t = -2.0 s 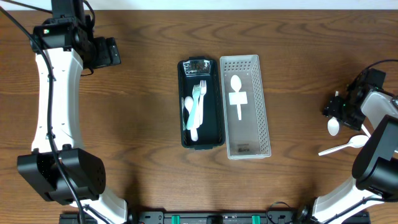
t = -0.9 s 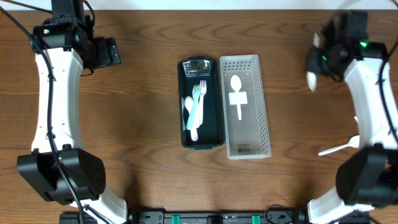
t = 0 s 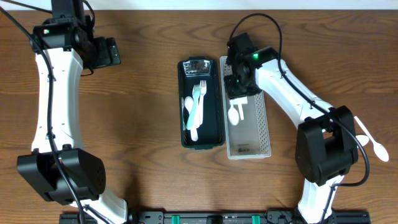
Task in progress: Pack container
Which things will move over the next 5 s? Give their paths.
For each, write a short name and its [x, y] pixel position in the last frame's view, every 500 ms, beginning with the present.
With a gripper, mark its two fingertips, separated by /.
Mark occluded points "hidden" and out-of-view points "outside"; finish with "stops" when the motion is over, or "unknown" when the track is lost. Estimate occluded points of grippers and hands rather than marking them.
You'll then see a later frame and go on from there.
white plastic spoon: [345, 146] [345, 146] [345, 146] [345, 146] [345, 145] [344, 143] [334, 138] [300, 126] [265, 114] [238, 104] [238, 104]
robot's right gripper: [230, 94]/[241, 92] [320, 63]/[334, 73] [362, 105]/[368, 130] [354, 119]/[360, 145] [342, 129]/[350, 153] [344, 136]/[347, 145] [339, 135]/[340, 138] [302, 54]/[303, 54] [247, 86]/[247, 86] [241, 86]/[253, 85] [382, 72]/[393, 97]

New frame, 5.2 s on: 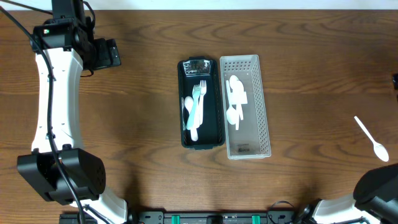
white plastic spoon: [372, 140] [372, 140] [372, 140] [373, 139] [373, 136] [357, 117] [298, 82] [256, 80] [246, 93] stops
robot's left gripper: [81, 62]/[114, 56] [81, 62]/[114, 56] [81, 62]/[114, 56] [81, 62]/[114, 56] [81, 62]/[114, 56] [81, 62]/[114, 56] [81, 62]/[114, 57] [81, 62]/[114, 57] [81, 62]/[114, 57] [91, 63]/[125, 59] [138, 19]/[171, 23]
robot's right gripper: outside [381, 110]/[382, 137] [372, 120]/[374, 145] [370, 128]/[371, 140] [369, 134]/[369, 137] [358, 130]/[358, 130] [300, 69]/[300, 69] [249, 91]/[249, 91] [239, 93]/[252, 93] [238, 36]/[270, 34] outside/[325, 1]

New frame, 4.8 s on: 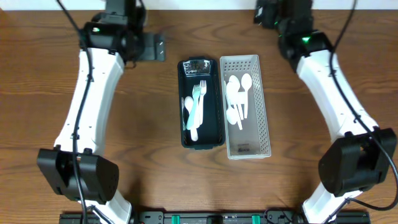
robot's left gripper: [131, 44]/[163, 46] [130, 27]/[163, 32] [125, 61]/[158, 66] [110, 103]/[148, 109] [108, 110]/[146, 116] [120, 136]/[152, 145] [122, 159]/[151, 168] [122, 159]/[151, 168] [122, 159]/[151, 168] [122, 159]/[151, 168] [119, 151]/[150, 159]
robot's right gripper: outside/[298, 1] [297, 10]/[331, 14] [306, 55]/[338, 65] [294, 88]/[326, 95] [291, 93]/[324, 96] [292, 99]/[325, 102] [301, 130]/[337, 133] [296, 123]/[331, 125] [292, 125]/[326, 124] stops

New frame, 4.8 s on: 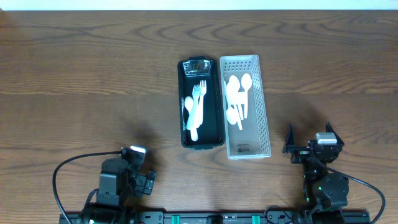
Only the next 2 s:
robot's left gripper: [122, 159]/[151, 168] [106, 124]/[143, 129] [104, 126]/[139, 129] stops

